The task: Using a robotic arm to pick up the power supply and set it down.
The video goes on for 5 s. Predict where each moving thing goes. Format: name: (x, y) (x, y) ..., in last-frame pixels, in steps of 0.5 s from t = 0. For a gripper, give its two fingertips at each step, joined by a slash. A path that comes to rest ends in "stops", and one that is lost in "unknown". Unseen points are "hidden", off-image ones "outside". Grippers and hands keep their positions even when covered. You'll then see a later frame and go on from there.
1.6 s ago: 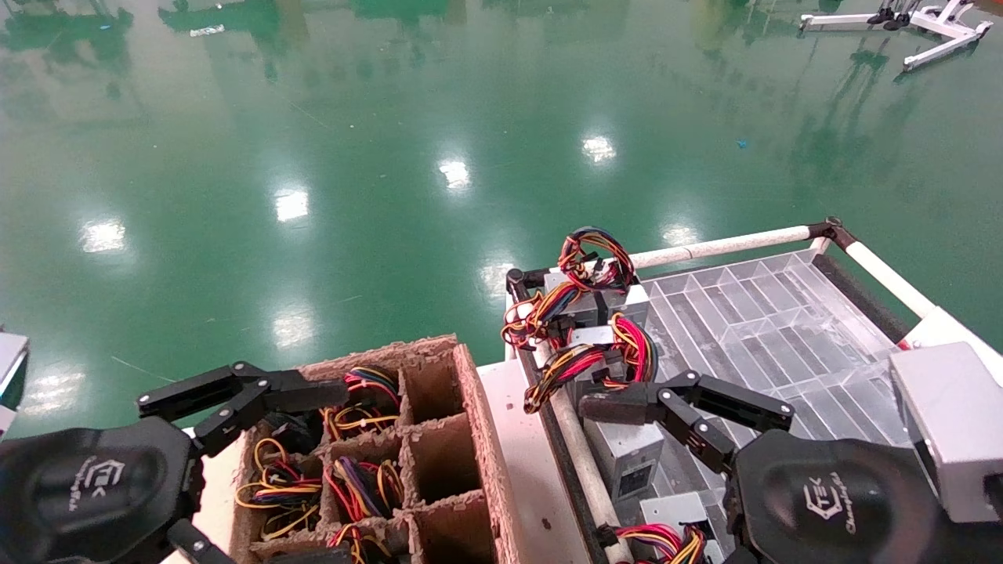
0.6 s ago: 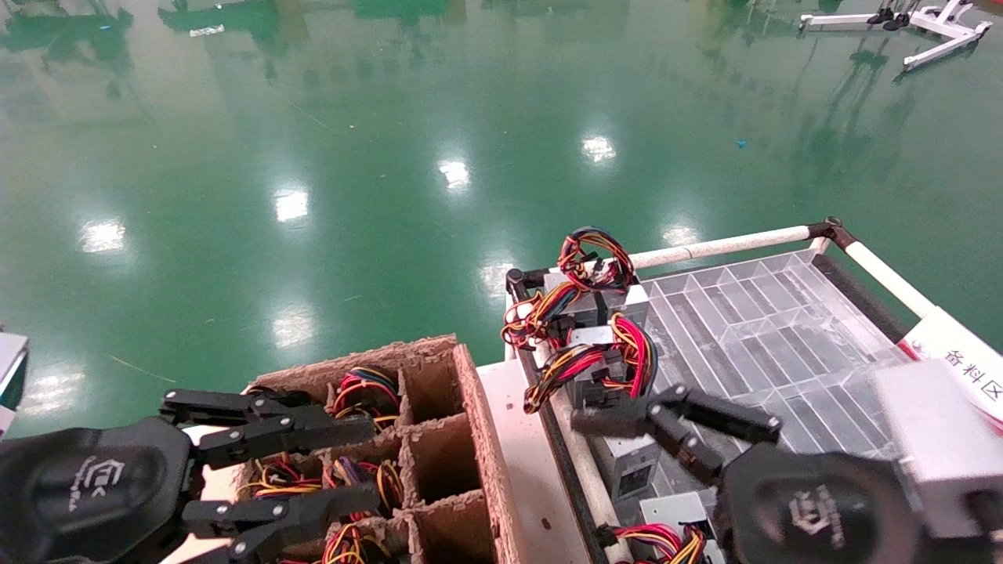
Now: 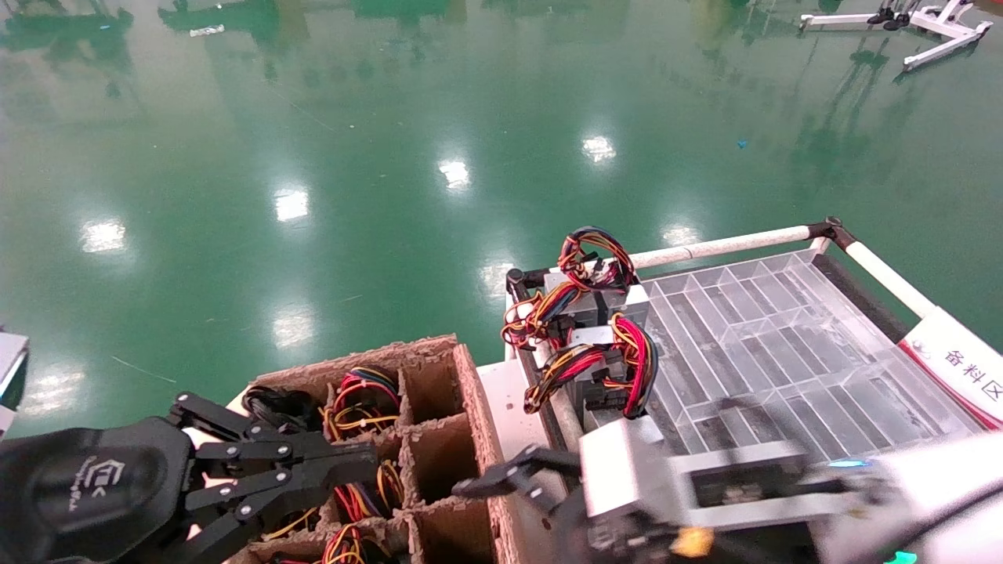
grey power supply with coloured cables: (360, 556) (360, 556) (360, 556) (360, 556) (359, 556) (355, 543) (376, 480) (436, 354) (589, 213) (666, 222) (680, 232)
robot's left gripper: (376, 460)/(375, 443) (376, 456)/(376, 448) (376, 456)/(376, 447) (375, 472)/(374, 433) (365, 509)/(363, 406) (349, 541)/(349, 388) (344, 549)/(344, 384) stops
robot's right gripper: outside/(472, 518) outside/(403, 550) outside outside outside (355, 557)/(356, 552) (389, 422)/(390, 417) (460, 242)/(461, 237) (597, 121)/(599, 117) (673, 125)/(674, 121) (690, 157)/(691, 153)

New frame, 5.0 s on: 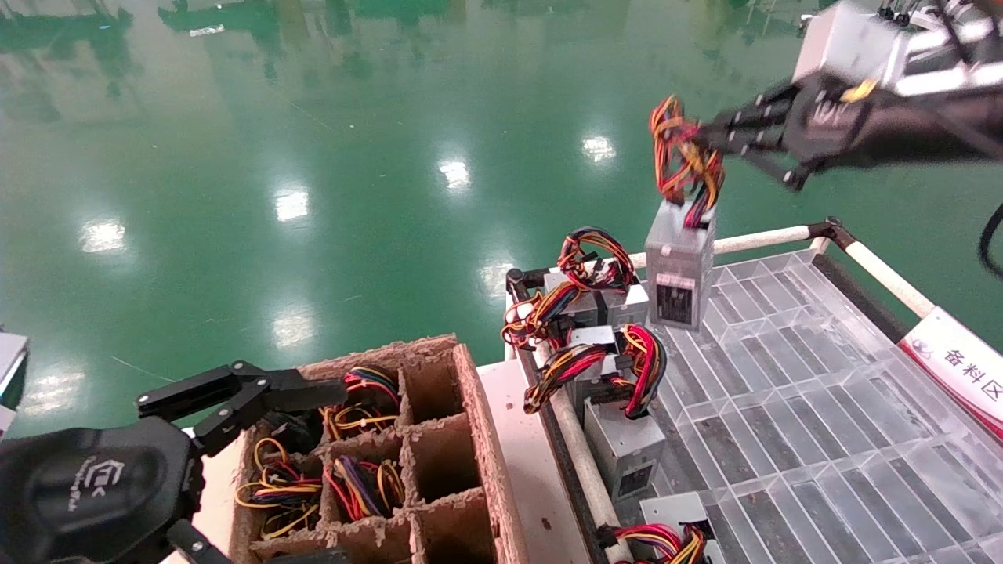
grey power supply with coloured cables: (680, 232) (661, 268) (642, 304) (642, 322) (654, 329) (667, 335) (685, 348) (686, 368) (659, 342) stops
robot's right gripper: (690, 157)/(691, 153) (656, 217)/(656, 214) (630, 258)/(632, 255) (633, 266)/(635, 263) (658, 285)/(660, 283) (707, 305)/(709, 303) (745, 321)/(747, 319) (713, 299)/(715, 297) (677, 277)/(679, 275) (683, 274)/(685, 272) (683, 283)/(685, 281)

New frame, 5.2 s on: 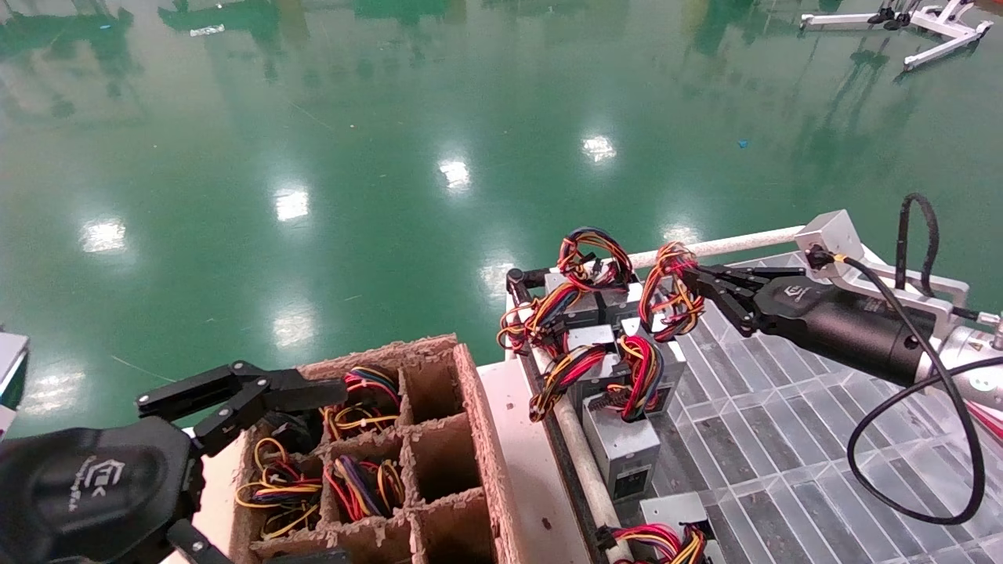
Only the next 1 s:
robot's right gripper: (682, 283)/(685, 281) (685, 261)/(695, 252) (667, 266)/(692, 240)

